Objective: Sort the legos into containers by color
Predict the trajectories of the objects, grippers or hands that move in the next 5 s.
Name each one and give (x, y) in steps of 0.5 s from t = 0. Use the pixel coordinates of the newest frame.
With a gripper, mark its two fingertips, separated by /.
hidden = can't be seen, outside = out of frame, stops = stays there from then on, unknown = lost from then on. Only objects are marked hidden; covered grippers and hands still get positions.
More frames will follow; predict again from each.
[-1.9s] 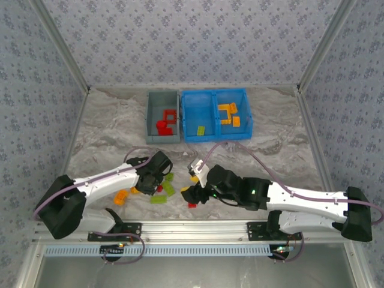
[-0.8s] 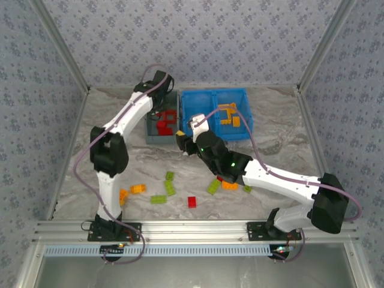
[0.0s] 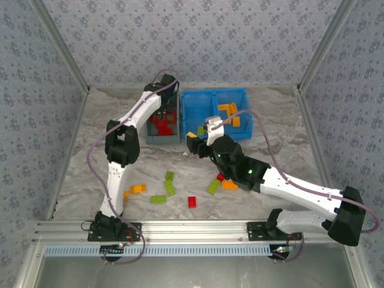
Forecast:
long orange lego brick: (230, 185) (230, 185) hidden hidden hidden hidden (244, 160) hidden (225, 128) stops
robot's left gripper: (154, 112)/(164, 110) (160, 103)/(175, 101) (193, 165)/(206, 175) (191, 179)/(202, 189) (194, 178)/(207, 187) (190, 182)/(204, 190) (187, 172)/(206, 176) (189, 161)/(209, 164) (188, 163)/(208, 166) (165, 164)/(184, 163) (125, 190)/(141, 180)
robot's right gripper: (190, 133)/(206, 128) (216, 151)/(233, 150) (227, 185)/(245, 182) (229, 190)/(245, 185) (227, 178)/(240, 176) (231, 178)/(238, 178) (241, 141)/(248, 142) (233, 119)/(239, 119) (224, 120)/(235, 121) (230, 100)/(241, 102) (200, 161)/(213, 154)

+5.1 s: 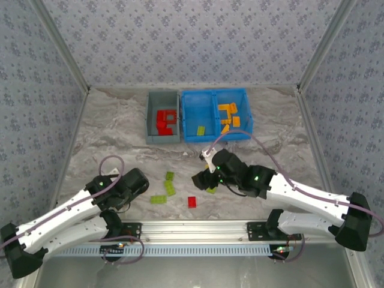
small green lego brick: (170, 176) (170, 176) (170, 176) (170, 176) (170, 176) hidden hidden hidden (191, 131) stops
robot's left gripper: (123, 197)/(137, 185) (130, 199)/(141, 184) (144, 192)/(153, 178) (158, 175)/(177, 172) (165, 176)/(178, 178) (167, 174)/(174, 175) (192, 134)/(199, 135) (196, 119)/(202, 120) (193, 130)/(199, 131) (193, 121)/(207, 122) (131, 128)/(150, 121)
robot's right gripper: (194, 175)/(206, 167) (189, 176)/(201, 167) (188, 178)/(200, 169) (193, 176)/(206, 166) (197, 176)/(210, 167) (199, 174)/(212, 165) (215, 149)/(231, 146) (223, 140)/(240, 139) (224, 142)/(241, 141) (222, 145)/(239, 144) (174, 191)/(182, 177)

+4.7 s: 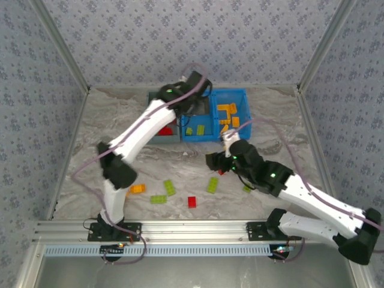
orange lego brick: (138, 189) hidden hidden hidden (149, 176) hidden hidden (232, 130) stops
robot's left gripper: (185, 109)/(203, 107) (111, 154)/(131, 145) (100, 166)/(119, 157) (99, 166)/(118, 157) (129, 160)/(148, 155) (184, 156)/(203, 156) (200, 150)/(220, 153) (201, 153)/(221, 157) (208, 155)/(226, 162) (212, 166)/(226, 175) (217, 167)/(223, 171)
robot's right gripper: (208, 155)/(224, 149) (152, 195)/(157, 180) (141, 196)/(144, 182) (136, 192)/(137, 186) (159, 164)/(162, 159) (230, 126)/(236, 126) (232, 123)/(237, 124) (228, 128)/(238, 129) (232, 115)/(244, 116) (265, 151)/(280, 152) (259, 154)/(275, 154)

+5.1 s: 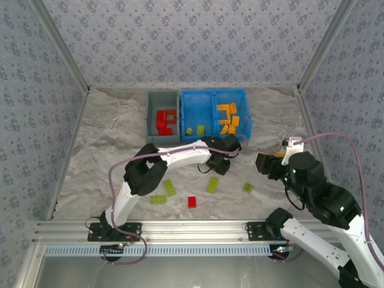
long green lego brick: (169, 188) (169, 188) (169, 188) (169, 188) (169, 188) (169, 188) hidden (194, 119) (191, 122) stops
robot's left gripper: (218, 167)/(222, 170) (184, 134)/(189, 135) (158, 128)/(162, 128) (154, 128)/(165, 127) (137, 120)/(154, 117) (128, 147)/(143, 144) (151, 154)/(164, 153) (174, 151)/(190, 154) (172, 153)/(189, 154) (152, 158)/(169, 157) (144, 174)/(159, 170)
robot's right gripper: (259, 154)/(275, 154) (224, 158)/(237, 154) (177, 160)/(189, 151) (175, 160)/(188, 151) (163, 181)/(177, 173) (166, 187)/(174, 184) (186, 149)/(192, 148) (191, 114)/(196, 114) (188, 118)/(200, 118) (188, 94)/(201, 93) (187, 153)/(199, 146)

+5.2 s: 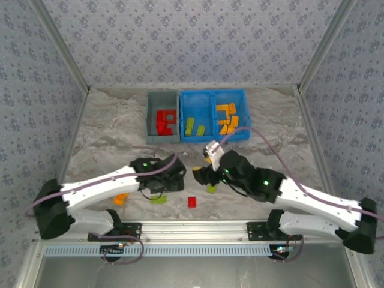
square red lego brick: (192, 202) (192, 199) (191, 197) hidden hidden hidden (173, 131) stops
chunky orange lego piece: (121, 197) (121, 197) (121, 197) (121, 197) (121, 197) (121, 197) (121, 197) (121, 197) (120, 195) (119, 188) (125, 179)
robot's left gripper: (161, 187)/(178, 184) (183, 201)/(199, 201) (188, 202)/(195, 202) (160, 137)/(167, 135) (160, 123)/(167, 122) (163, 128)/(173, 125) (154, 116)/(166, 111) (97, 138)/(113, 130) (89, 155)/(104, 147) (88, 157)/(103, 148) (75, 180)/(90, 165)
robot's right gripper: (194, 168)/(206, 159) (220, 183)/(230, 172) (222, 183)/(233, 173) (189, 173)/(200, 162) (174, 157)/(188, 148) (177, 154)/(191, 146) (170, 163)/(183, 154) (134, 205)/(139, 187) (124, 204)/(129, 185) (118, 194)/(123, 179) (119, 191)/(122, 184)

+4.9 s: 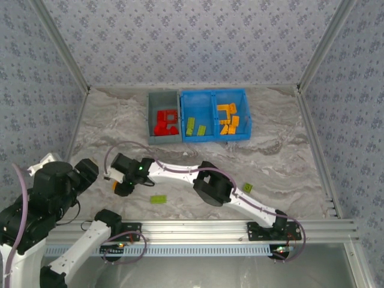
chunky orange lego piece: (118, 185) (166, 139) hidden hidden hidden (238, 130) stops
robot's left gripper: (75, 178)/(91, 164) (102, 164)/(118, 153) (182, 144)/(198, 142) (208, 142)/(223, 142) (204, 147)/(220, 148) (165, 170)/(183, 165) (152, 203)/(164, 188) (157, 204)/(165, 190) (156, 206)/(163, 194) (156, 203)/(160, 192) (157, 194)/(160, 184)
robot's right gripper: (119, 191)/(122, 184) (143, 164)/(147, 157) (223, 121)/(231, 121) (234, 123)/(240, 123) (233, 126)/(245, 126) (222, 112)/(235, 112) (204, 153)/(219, 147) (198, 166)/(212, 158) stops

